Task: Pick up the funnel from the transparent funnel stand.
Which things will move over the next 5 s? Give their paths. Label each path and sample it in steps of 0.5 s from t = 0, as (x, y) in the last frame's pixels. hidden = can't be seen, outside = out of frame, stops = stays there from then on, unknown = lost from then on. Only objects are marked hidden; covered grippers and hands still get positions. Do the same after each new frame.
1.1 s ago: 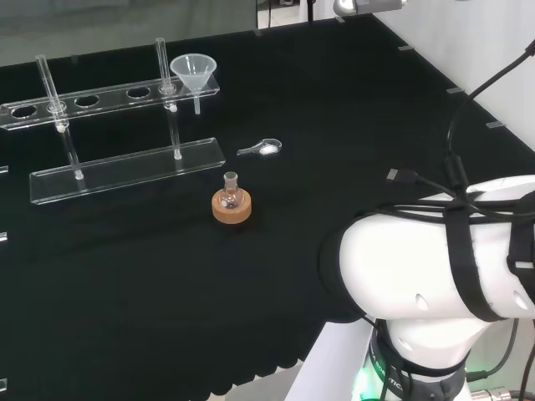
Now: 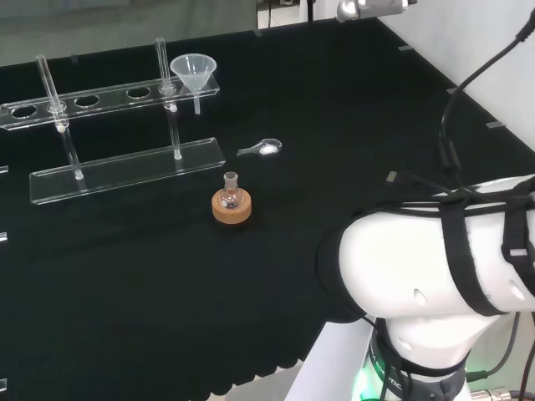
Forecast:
robot's hand: outside outside outside outside (174, 26) (175, 44) (187, 56) (184, 59) (177, 63) (183, 70) (189, 76)

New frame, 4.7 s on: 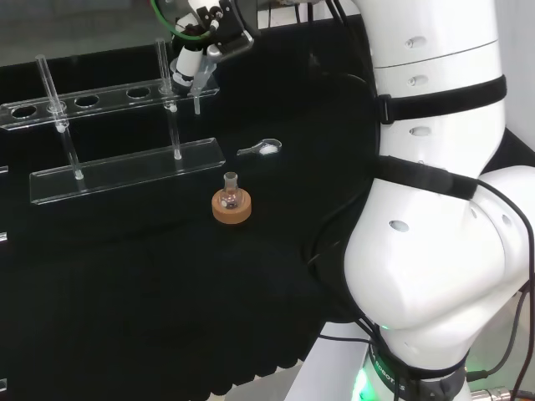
translucent plastic funnel: (194, 77) (195, 80) (197, 80) (196, 83) (196, 83) (196, 83) (196, 83) (196, 85) (196, 88) (196, 87) (193, 68)
robot's hand: (179, 70) (194, 78) (205, 76) (211, 70) (191, 63) (172, 49) (179, 63) (189, 71) (195, 79) (201, 83) (190, 66)

